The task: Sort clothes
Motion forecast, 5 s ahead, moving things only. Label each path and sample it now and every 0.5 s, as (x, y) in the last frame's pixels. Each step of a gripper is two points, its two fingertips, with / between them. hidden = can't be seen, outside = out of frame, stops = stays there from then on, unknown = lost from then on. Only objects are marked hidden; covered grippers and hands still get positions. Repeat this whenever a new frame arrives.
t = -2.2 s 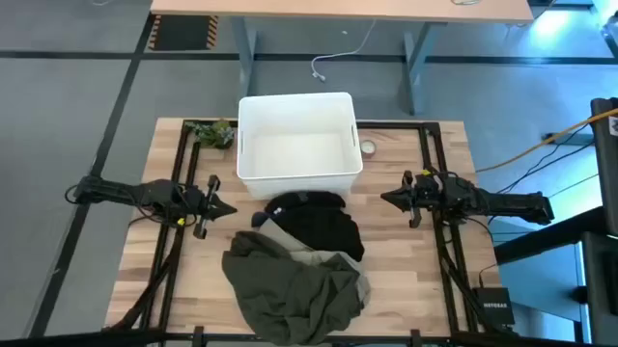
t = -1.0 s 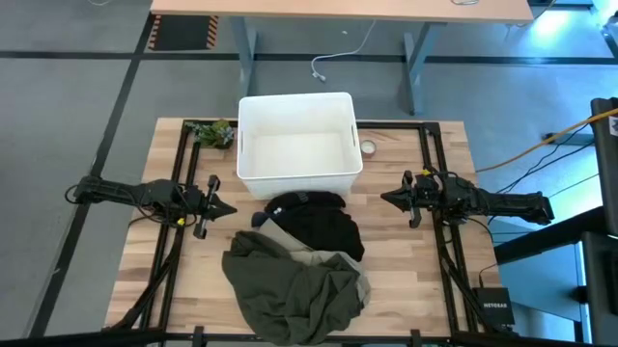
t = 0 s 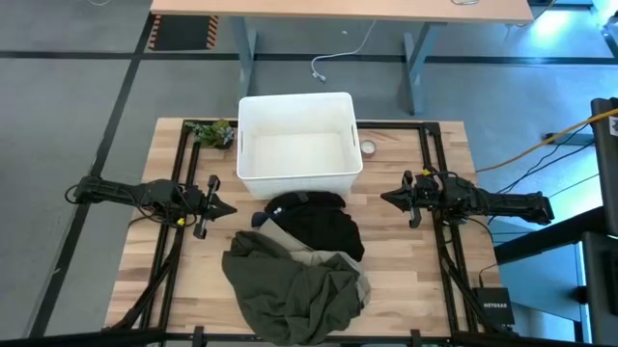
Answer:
robot's left gripper: (237, 210)/(237, 210) (237, 210)/(237, 210) (237, 210)/(237, 210) (235, 204)/(235, 204) (234, 208)/(234, 208) (215, 198)/(215, 198) (214, 183)/(214, 183) (289, 186)/(289, 186) (334, 189)/(334, 194) (332, 197)/(333, 213) (328, 207)/(328, 222)
robot's right gripper: (381, 196)/(381, 196) (381, 196)/(381, 196) (381, 196)/(381, 196) (381, 196)/(381, 196) (381, 196)/(381, 196) (381, 195)/(381, 195) (385, 187)/(384, 187) (387, 183)/(387, 183) (386, 193)/(385, 185) (388, 192)/(387, 179) (388, 192)/(387, 179)

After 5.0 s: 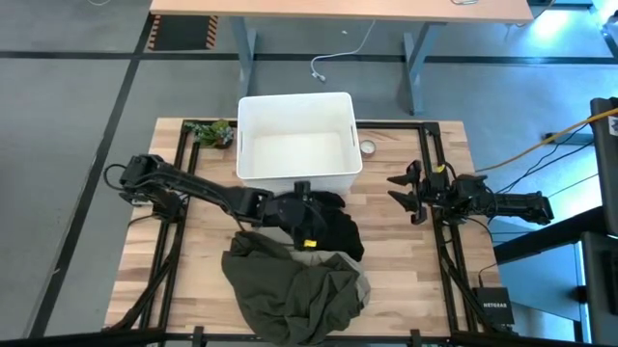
black garment: (319, 229) (319, 229) (319, 229) (320, 228) (324, 224) (331, 206) (327, 159) (298, 105) (267, 100) (268, 112) (277, 126)
robot's left gripper: (328, 207)/(328, 222) (327, 205)/(328, 219) (319, 216)/(319, 229) (322, 224)/(322, 224) (338, 221)/(338, 221) (343, 182)/(343, 182) (324, 98)/(324, 99) (259, 12)/(260, 13) outside (305, 38)/(306, 39) (298, 69)/(304, 76)
robot's right gripper: (388, 192)/(387, 179) (386, 206)/(384, 192) (384, 203)/(383, 189) (382, 199)/(382, 186) (382, 199)/(382, 186) (382, 200)/(381, 187) (383, 199)/(382, 187) (382, 189)/(384, 178) stops

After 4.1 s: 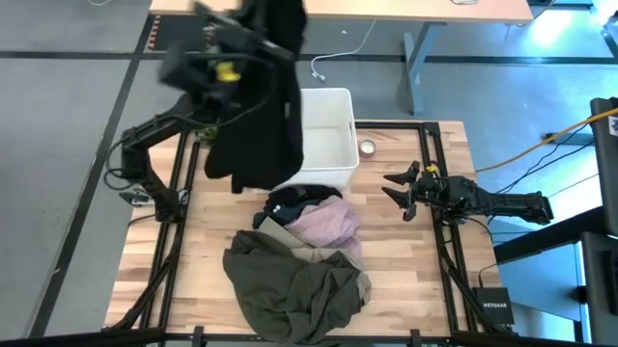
black garment: (261, 101) (270, 115) (279, 129) (288, 143) (287, 143) (287, 144) (287, 145) (287, 145) (289, 146) (294, 145) (295, 147)
robot's left gripper: outside (305, 51)/(306, 52) (295, 78)/(304, 87) (286, 151)/(291, 165) (270, 179)/(275, 191) (271, 173)/(277, 182) (277, 175)/(277, 176) (284, 166)/(284, 166) (284, 114)/(284, 114) (285, 70)/(286, 70) (279, 114)/(285, 121)

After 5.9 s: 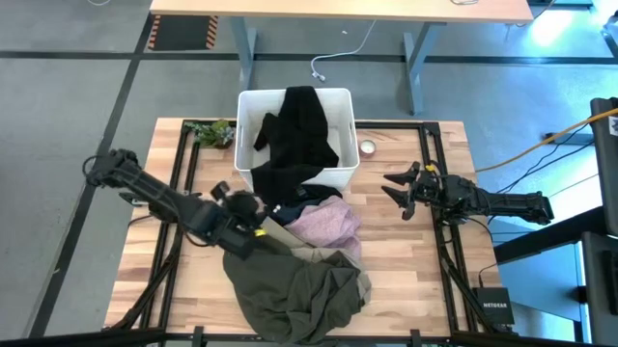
black garment: (295, 147) (295, 147) (295, 147) (295, 147) (296, 146) (297, 143) (295, 134) stops
robot's left gripper: (254, 198)/(259, 205) (250, 199)/(257, 207) (249, 194)/(258, 201) (260, 186)/(268, 195) (275, 185)/(278, 188) (284, 147)/(285, 147) (270, 127)/(277, 132) (254, 128)/(265, 136) (242, 126)/(252, 135) (270, 163)/(276, 176) (302, 214)/(304, 229)

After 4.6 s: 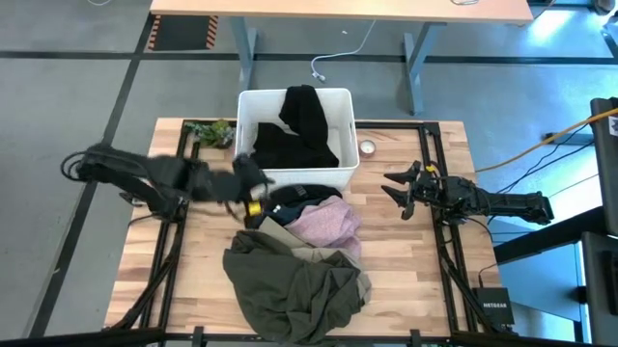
robot's left gripper: (276, 179)/(280, 193) (309, 214)/(311, 230) (315, 227)/(314, 248) (288, 252)/(288, 271) (286, 264)/(287, 282) (288, 267)/(288, 285) (290, 287)/(288, 307) (292, 281)/(292, 300) (287, 261)/(289, 279) (283, 260)/(285, 274) (284, 266)/(284, 267)

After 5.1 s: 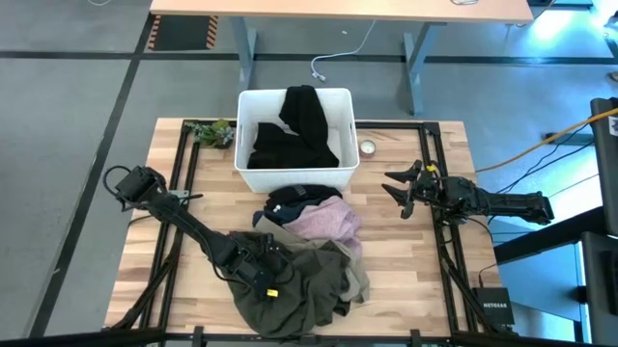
dark olive green garment: (289, 285) (303, 286) (312, 271) (312, 240) (299, 183) (287, 126) (288, 159) (290, 166) stops
robot's left gripper: (286, 266)/(286, 267) (311, 270)/(311, 271) (328, 242)/(328, 243) (335, 174)/(336, 175) (309, 76)/(310, 77) (279, 19)/(281, 20) (279, 83)/(287, 91) (269, 159)/(276, 169) (247, 181)/(255, 190) (250, 185)/(258, 194) (246, 187)/(252, 193)

